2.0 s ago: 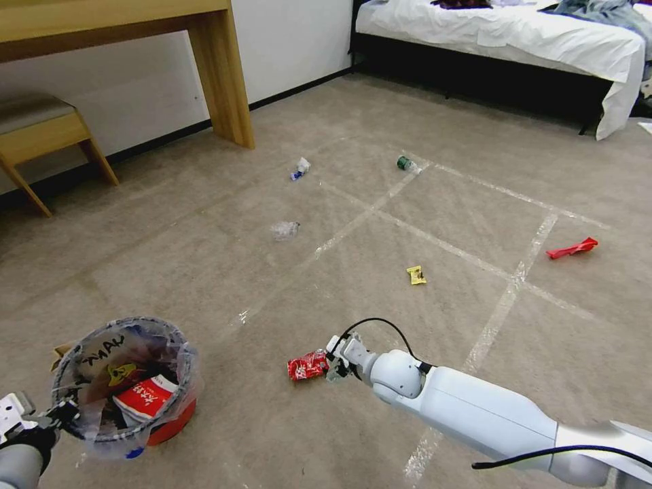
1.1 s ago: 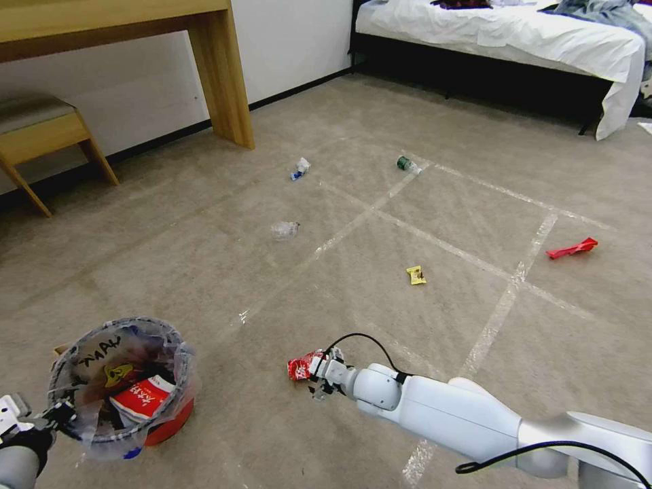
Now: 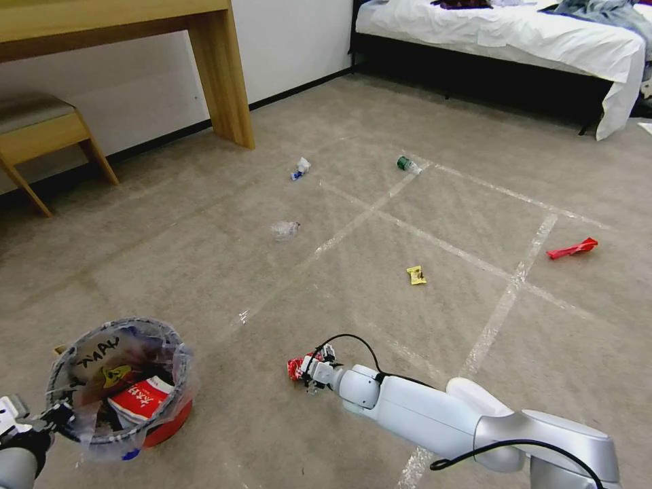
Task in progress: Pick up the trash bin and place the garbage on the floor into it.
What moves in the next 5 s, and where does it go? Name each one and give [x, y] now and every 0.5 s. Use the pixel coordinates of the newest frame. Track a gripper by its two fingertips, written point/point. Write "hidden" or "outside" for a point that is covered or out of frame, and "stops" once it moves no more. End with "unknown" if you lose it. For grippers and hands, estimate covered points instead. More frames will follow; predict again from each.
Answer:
crushed red soda can: [309, 366] [308, 364] [305, 363] [306, 348] [294, 307] [273, 248] [202, 231] [151, 269] [147, 304] [153, 318] [158, 325]
red trash bin with plastic liner: [121, 389] [124, 388] [124, 388] [127, 387] [134, 379] [143, 368] [147, 361] stops
robot's left gripper: [68, 396]/[69, 396] [71, 396]/[71, 395] [72, 396]/[72, 396] [74, 395]/[74, 394] [81, 389]/[81, 389] [94, 370]/[94, 370] [97, 357]/[98, 357] stops
robot's right gripper: [318, 348]/[305, 380] [316, 346]/[305, 372] [312, 352]/[307, 365] [312, 349]/[311, 350] [334, 310]/[333, 312] [306, 246]/[305, 247] [208, 225]/[206, 227] [162, 265]/[159, 267] [163, 309]/[160, 311] [169, 320]/[167, 322] [172, 323]/[170, 325]

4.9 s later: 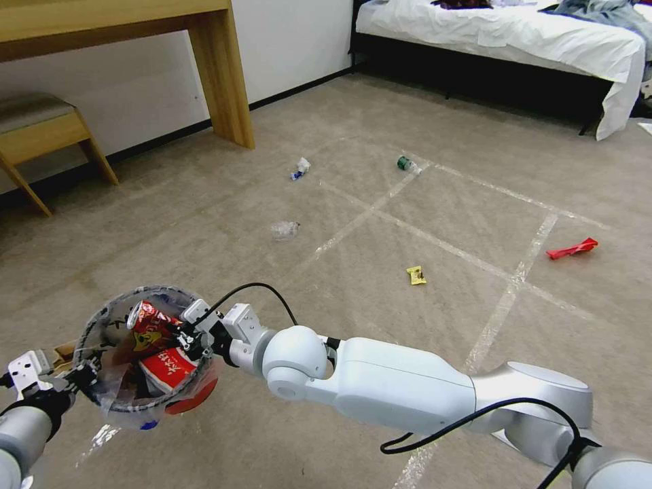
crushed red soda can: [159, 324] [155, 327] [164, 351] [167, 361] stops
robot's left gripper: [98, 355]/[98, 354] [98, 355]/[99, 355] [98, 357]/[98, 356] [97, 358]/[98, 358] [96, 360]/[96, 360] [96, 361]/[96, 361] [93, 359]/[93, 359] [91, 362]/[92, 362] stops
robot's right gripper: [172, 322]/[170, 324] [168, 325]/[166, 327] [175, 320]/[155, 340] [188, 312]/[149, 352] [185, 294]/[143, 332] [177, 273]/[130, 310] [350, 162]/[305, 174] [521, 153]/[464, 156] [547, 220]/[489, 214] [533, 239]/[476, 233] [530, 238]/[475, 232]

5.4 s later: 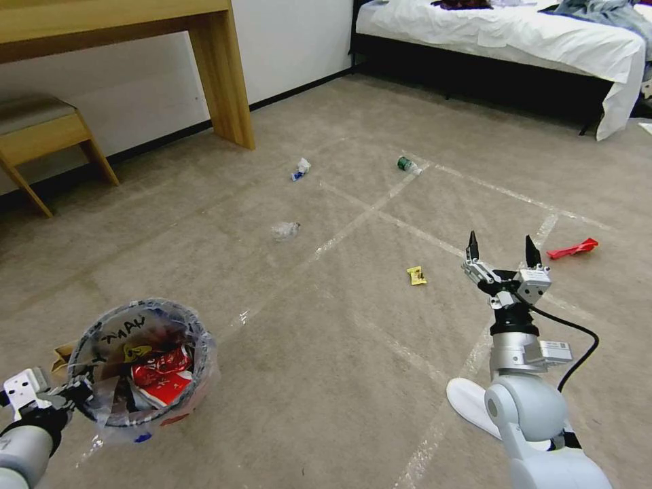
robot's right gripper: [530, 239]/[475, 234] [528, 240]/[473, 235] [526, 242]/[472, 237] [524, 244]/[470, 239] [522, 245]/[468, 241] [520, 246]/[466, 242] [521, 247]/[467, 243] [522, 247]/[467, 244] [519, 249]/[464, 247] stops

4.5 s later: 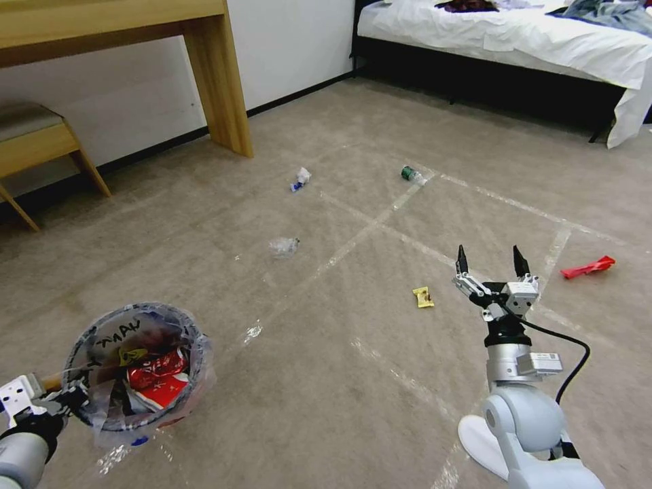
robot's right gripper: [517, 249]/[463, 248] [516, 250]/[462, 248] [512, 250]/[458, 249] [510, 251]/[457, 250] [508, 249]/[455, 248] [505, 249]/[453, 249] [502, 248]/[450, 247] [498, 244]/[447, 244] [491, 240]/[441, 240] [485, 237]/[435, 238] [496, 241]/[445, 240]

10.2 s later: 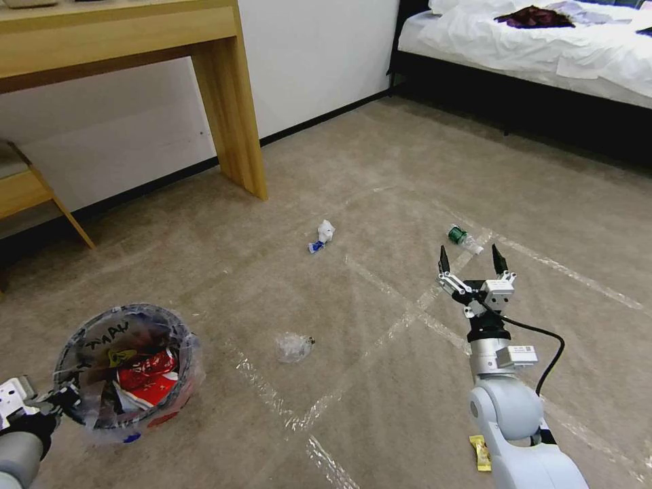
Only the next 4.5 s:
robot's right gripper: [496, 248]/[445, 248] [495, 248]/[444, 248] [494, 247]/[443, 247] [494, 248]/[443, 248] [493, 248]/[442, 248] [492, 247]/[441, 247] [487, 246]/[437, 247] [468, 240]/[420, 246] [414, 279]/[376, 294] [361, 334]/[329, 356]

